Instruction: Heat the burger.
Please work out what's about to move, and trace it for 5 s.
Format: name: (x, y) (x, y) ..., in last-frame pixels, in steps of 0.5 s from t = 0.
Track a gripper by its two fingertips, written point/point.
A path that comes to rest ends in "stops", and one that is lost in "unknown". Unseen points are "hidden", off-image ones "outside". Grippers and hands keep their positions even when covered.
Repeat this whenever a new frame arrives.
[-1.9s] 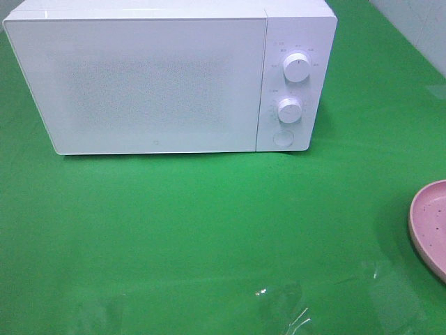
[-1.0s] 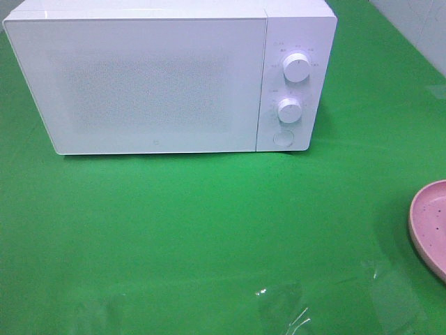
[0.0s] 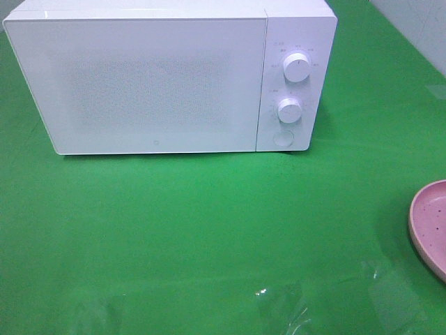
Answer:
black robot gripper: outside outside (405, 75)/(410, 69) (349, 109)/(354, 101) (329, 121)/(334, 113) (313, 133)/(319, 125) (318, 148)/(319, 142) (317, 166)/(316, 161) (302, 156)/(302, 150) (289, 147)/(288, 142) (282, 143)/(282, 138)

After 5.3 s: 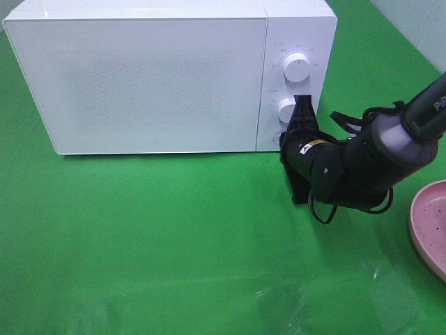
white microwave door: (145, 87) (145, 87) (144, 88) (131, 109) (102, 142) (79, 156) (66, 165) stops
black robot gripper: (282, 141)/(282, 136) (281, 140)/(281, 135) (281, 139)/(281, 134) (280, 139)/(280, 134) (279, 139)/(279, 134) (281, 137)/(281, 132) (280, 143)/(279, 138) (274, 161)/(271, 156) (283, 176)/(279, 172) (302, 201)/(297, 196) (334, 219)/(328, 214)

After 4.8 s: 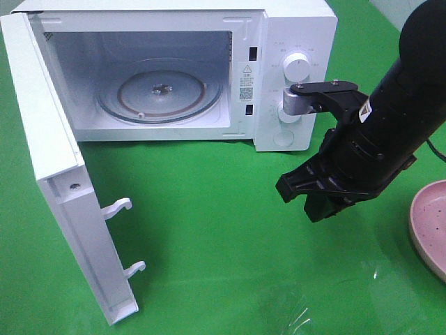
black robot gripper: (316, 219)/(310, 214) (365, 215)/(363, 209) (415, 203)/(434, 195) (408, 223)/(437, 213) (400, 243)/(440, 231) (394, 252)/(438, 239) (391, 248)/(443, 239) (393, 254)/(445, 246) (406, 255)/(434, 248) (416, 253)/(428, 247) (423, 250)/(433, 244)

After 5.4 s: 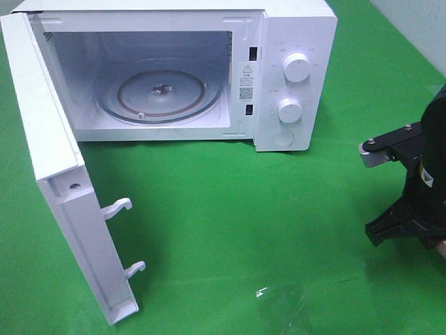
pink plate: (445, 221) hidden (445, 225) (441, 218) (415, 206) (349, 189) (297, 179) (268, 171) (271, 170) (262, 174) (245, 151)
burger: hidden hidden hidden (445, 188) (420, 174) (342, 157) (279, 147) (246, 139) (246, 140) (233, 149) (219, 125)
black robot gripper: (428, 248)/(436, 242) (433, 253)/(441, 248) (428, 265)/(435, 260) (414, 265)/(419, 257) (396, 255)/(400, 246) (353, 240)/(354, 229) (323, 227)/(321, 216) (309, 215)/(305, 204) (325, 206)/(319, 195) (326, 205)/(318, 194) (308, 180)/(301, 170)

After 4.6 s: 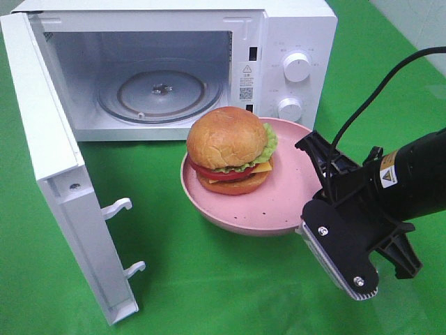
pink plate: (259, 175) (242, 144) (217, 135) (191, 125) (176, 114) (168, 103) (168, 93) (165, 86) (163, 87) (161, 87) (158, 89)
burger: (230, 151) (217, 119) (192, 110) (167, 102) (154, 91) (149, 78) (151, 67) (148, 63) (146, 64) stops
black robot gripper: (325, 205)/(317, 195) (304, 174)/(297, 164) (273, 162)/(266, 152) (242, 150)/(236, 141) (220, 138)/(215, 129) (204, 126)/(200, 118) (193, 116)/(191, 108) (183, 110)/(181, 101) (179, 110)/(177, 102) (176, 114)/(173, 99) (174, 117)/(170, 94)

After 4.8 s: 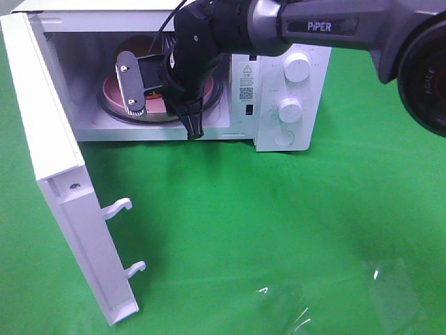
black robot gripper: (174, 117)/(171, 95) (174, 119)/(170, 92) (173, 128)/(169, 98) (196, 147)/(193, 111) (227, 173)/(225, 133) (285, 221)/(285, 186) (357, 249)/(359, 217) (423, 258)/(420, 228) outside outside outside

